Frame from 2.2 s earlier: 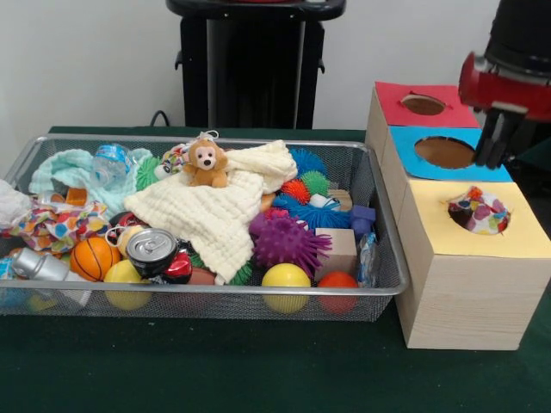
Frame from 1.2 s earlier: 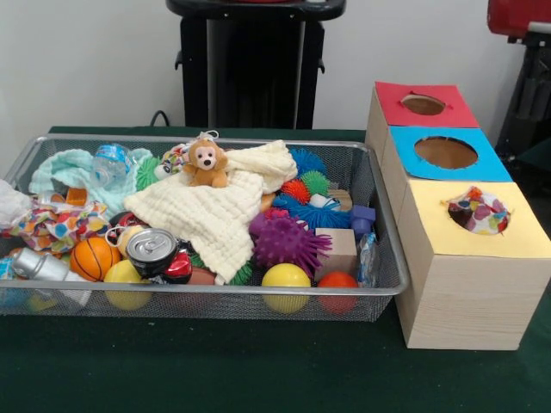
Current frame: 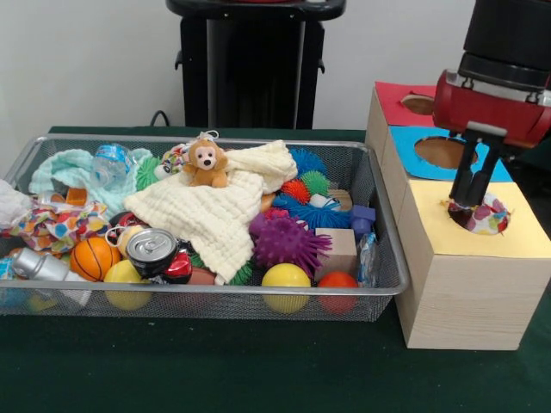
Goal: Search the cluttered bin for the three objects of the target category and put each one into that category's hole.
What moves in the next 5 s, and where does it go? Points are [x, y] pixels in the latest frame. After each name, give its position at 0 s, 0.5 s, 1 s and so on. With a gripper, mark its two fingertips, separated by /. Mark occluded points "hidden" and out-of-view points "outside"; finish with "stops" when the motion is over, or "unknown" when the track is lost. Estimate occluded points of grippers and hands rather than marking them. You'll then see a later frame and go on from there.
multicolored polka-dot cloth: [479, 212] [479, 213] [479, 213] [479, 213] [479, 214] [479, 214] [479, 217] [477, 227] [476, 232] [476, 231] [475, 225]
gripper: [462, 200]/[462, 200] [455, 214]/[455, 214] [461, 213]/[461, 213] [462, 211]/[462, 211] [473, 211]/[473, 211] [479, 215]/[479, 215] [478, 217]/[478, 217] [466, 231]/[466, 231] [455, 250]/[455, 250] [457, 249]/[457, 249] [481, 202]/[481, 202]

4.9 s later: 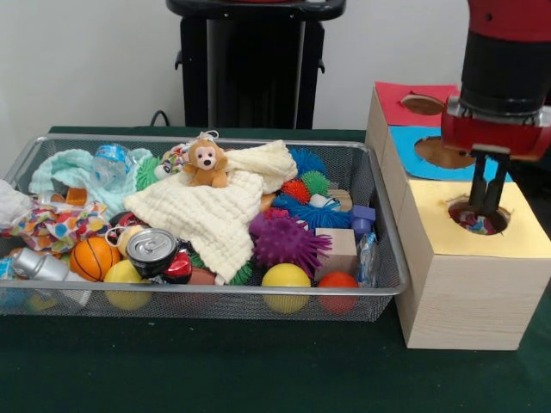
gripper: [470, 223]/[470, 223] [494, 152]/[494, 152] [441, 99]/[441, 99] [313, 81]/[313, 81] [203, 100]/[203, 100] [159, 146]/[159, 146] [172, 183]/[171, 183] [179, 206]/[139, 195] [130, 213]/[90, 201] [88, 215]/[51, 202] [83, 234]/[49, 222]

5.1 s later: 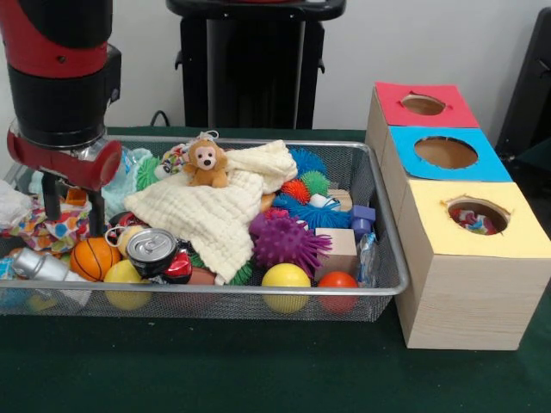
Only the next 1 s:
gripper: [87, 239]/[54, 228] [113, 238]/[80, 227] [130, 220]/[97, 209]

